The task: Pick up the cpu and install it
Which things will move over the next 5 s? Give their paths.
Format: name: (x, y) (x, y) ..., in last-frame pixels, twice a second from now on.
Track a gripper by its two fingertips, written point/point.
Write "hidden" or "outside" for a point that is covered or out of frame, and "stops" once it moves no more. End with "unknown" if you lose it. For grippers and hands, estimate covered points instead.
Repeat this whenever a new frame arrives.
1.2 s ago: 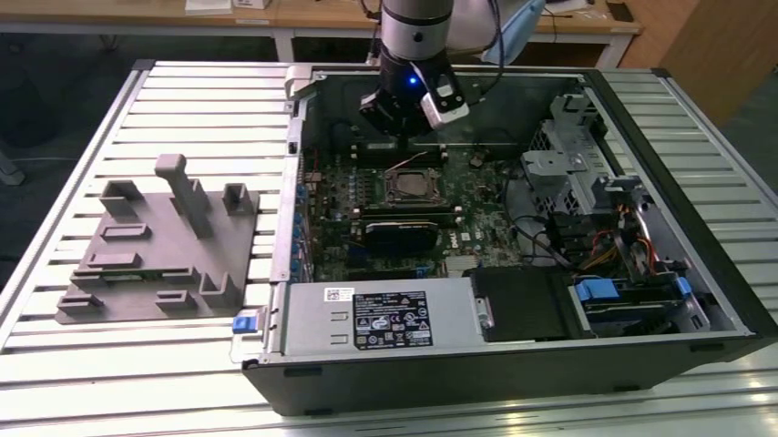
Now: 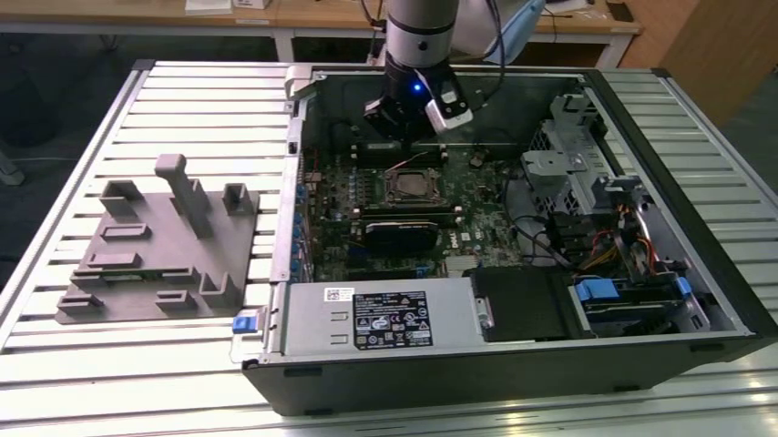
gripper: (404, 160)/(403, 160) (406, 160)/(405, 160) (407, 161)/(407, 161) (409, 161)/(408, 161) (411, 161)/(411, 161) (414, 161)/(414, 161) (415, 162)/(415, 162) (416, 164)/(416, 164) stops

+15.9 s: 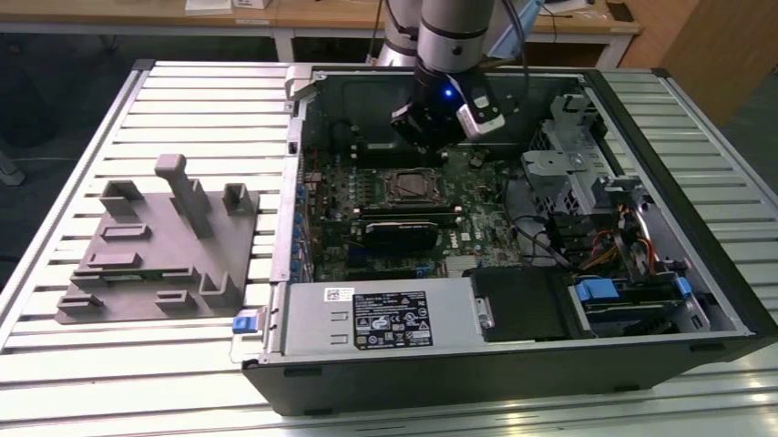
gripper: (427, 168)/(426, 168) (428, 175)/(427, 175) (426, 176)/(426, 176) (427, 181)/(427, 181) (428, 186)/(428, 186) (428, 185)/(428, 185) (429, 183)/(428, 183) (430, 188)/(429, 188) (430, 195)/(430, 195) (423, 197)/(422, 197) (413, 199)/(412, 199)

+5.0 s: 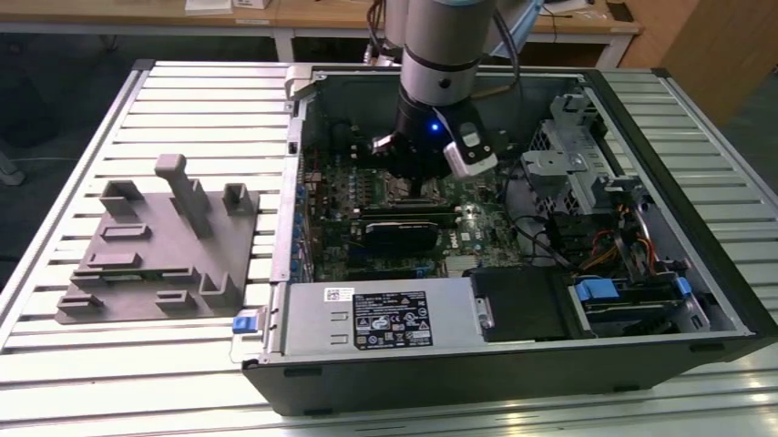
gripper: (413, 199)/(412, 199) (407, 201)/(407, 201) (407, 204)/(406, 204) (405, 204)/(405, 204) (402, 206)/(402, 206) (396, 207)/(396, 207) (394, 207)/(394, 207) (392, 207)/(392, 207) stops

